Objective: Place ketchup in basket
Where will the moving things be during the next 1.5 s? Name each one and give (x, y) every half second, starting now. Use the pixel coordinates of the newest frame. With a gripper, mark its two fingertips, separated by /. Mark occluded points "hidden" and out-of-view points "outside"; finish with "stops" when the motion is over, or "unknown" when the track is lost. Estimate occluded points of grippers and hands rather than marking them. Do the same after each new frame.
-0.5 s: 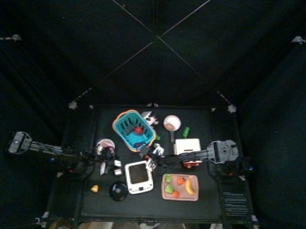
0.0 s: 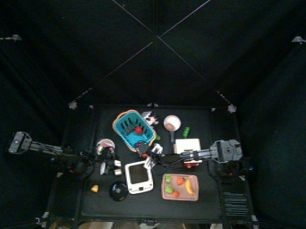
red ketchup bottle: (145, 154) (139, 142) (135, 135) hidden
right gripper: (143, 156)/(146, 152) (137, 144)/(140, 140) (133, 137)/(136, 133) (133, 137)/(136, 133)

